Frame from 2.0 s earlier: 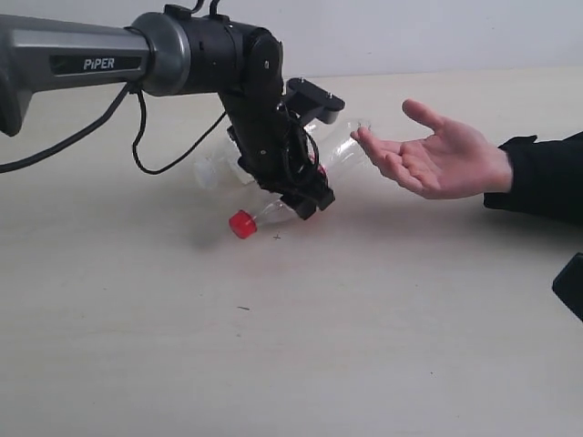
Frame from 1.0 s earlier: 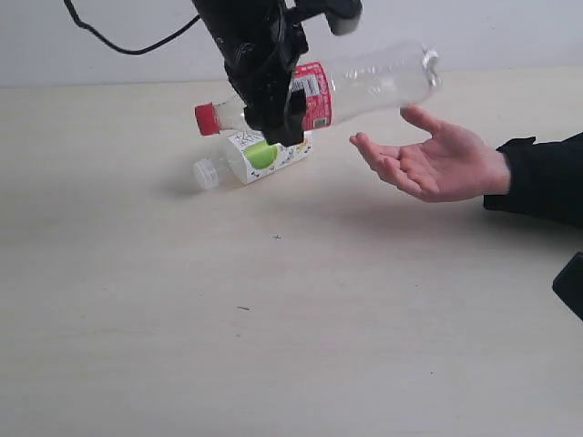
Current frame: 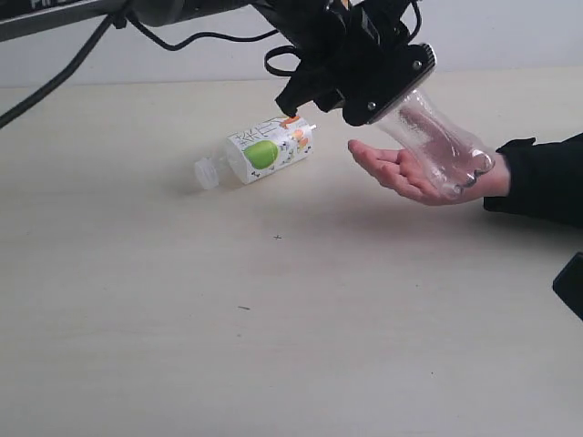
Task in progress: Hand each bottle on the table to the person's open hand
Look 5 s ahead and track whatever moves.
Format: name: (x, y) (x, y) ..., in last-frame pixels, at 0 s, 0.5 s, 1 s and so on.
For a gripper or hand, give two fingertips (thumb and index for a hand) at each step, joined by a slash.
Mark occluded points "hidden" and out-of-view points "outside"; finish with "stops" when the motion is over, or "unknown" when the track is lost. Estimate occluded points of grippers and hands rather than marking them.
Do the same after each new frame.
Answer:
clear bottle with red cap: (413, 123) (429, 157) (435, 173) (435, 172) (433, 167) (430, 164) hidden hidden hidden hidden hidden
person's hand: (403, 111)/(351, 145) (406, 114)/(353, 149) (408, 116)/(352, 158) (410, 114)/(348, 160) (414, 110)/(343, 161) (415, 107)/(343, 158) outside outside outside outside outside
robot's left gripper: (420, 75)/(371, 112) (451, 110)/(399, 142) (442, 128)/(395, 160) (447, 125)/(391, 162) (450, 117)/(388, 160) (455, 74)/(394, 131) outside/(411, 77) (343, 88)/(342, 100) (319, 95)/(321, 96) (245, 106)/(246, 106) (222, 137)/(223, 138)

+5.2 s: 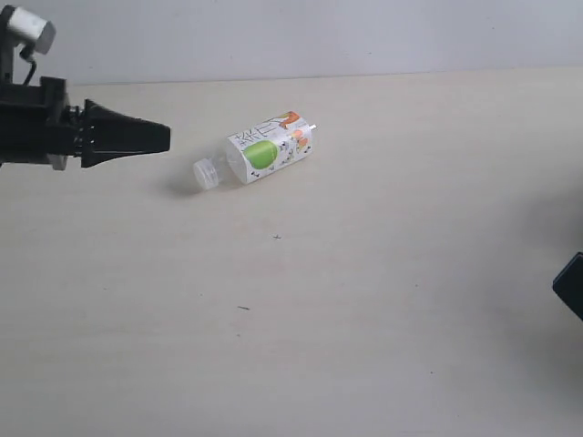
person's hand: outside outside (414, 85)/(347, 123) (405, 106)/(342, 147) (406, 107)/(342, 150) stops
robot's left gripper: (188, 153)/(188, 153) (105, 172)/(105, 173) (124, 124)/(125, 125) outside outside outside (142, 15)/(143, 16) (194, 71)/(195, 71) (242, 102)/(243, 104) (232, 84)/(262, 114) (244, 94)/(273, 133)

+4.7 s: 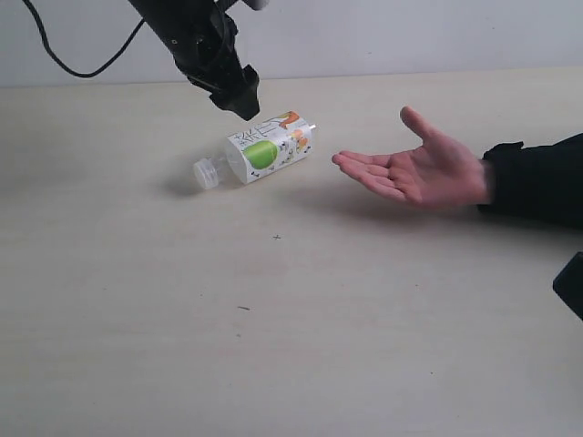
bottle with white fruit label: (260, 150) (260, 150) (260, 150) (260, 150) (257, 147) (254, 117) (286, 107) (382, 113) (422, 150) (419, 170) (427, 174)
person's hand: (404, 110)/(342, 153) (404, 110)/(342, 153) (404, 111)/(342, 153) (403, 111)/(343, 153) (403, 112)/(343, 155) (403, 113)/(343, 155) (403, 113)/(343, 155) (403, 113)/(342, 154) (403, 114)/(342, 153) (408, 121)/(349, 158) (417, 127)/(356, 164)
robot's left gripper: (241, 86)/(268, 122) (235, 107)/(267, 151) (247, 123)/(274, 167) (248, 133)/(274, 176) (252, 137)/(271, 169) (247, 131)/(267, 163) (264, 72)/(267, 116) (412, 78)/(374, 129) (442, 111)/(393, 150) (448, 131)/(397, 162) (455, 136)/(405, 169)

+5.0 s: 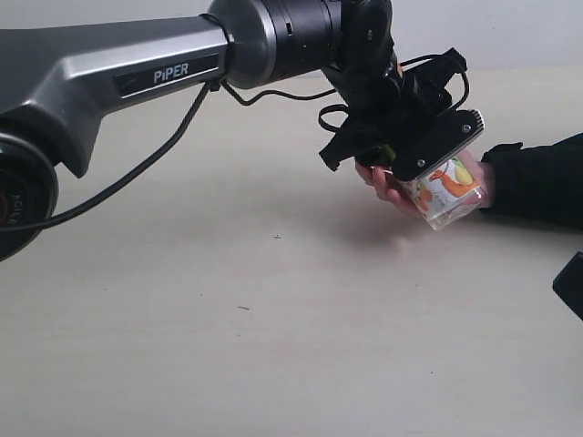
bottle with white fruit label: (427, 174) (429, 173) (434, 160) (445, 130) (456, 100) hidden hidden hidden hidden hidden hidden
person's hand: (417, 127)/(356, 164) (419, 127)/(358, 168) (423, 116)/(367, 155) (429, 88)/(385, 115) (435, 60)/(404, 76) outside outside outside outside outside outside
robot's left gripper: (455, 136)/(405, 169) (457, 135)/(405, 170) (462, 126)/(403, 172) (446, 64)/(402, 134) (349, 76)/(362, 142) (301, 101)/(302, 102) (183, 144)/(186, 146) (47, 138)/(49, 139) outside/(2, 176) outside outside

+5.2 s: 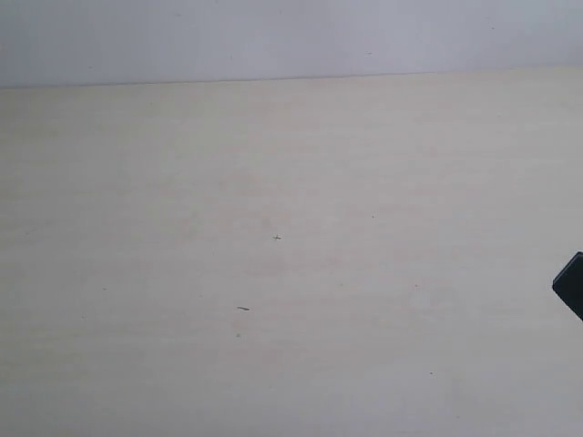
robot's right gripper: (560, 275)/(560, 275) (560, 275)/(560, 275) (560, 275)/(560, 275) (578, 252)/(578, 252) outside outside outside outside stops

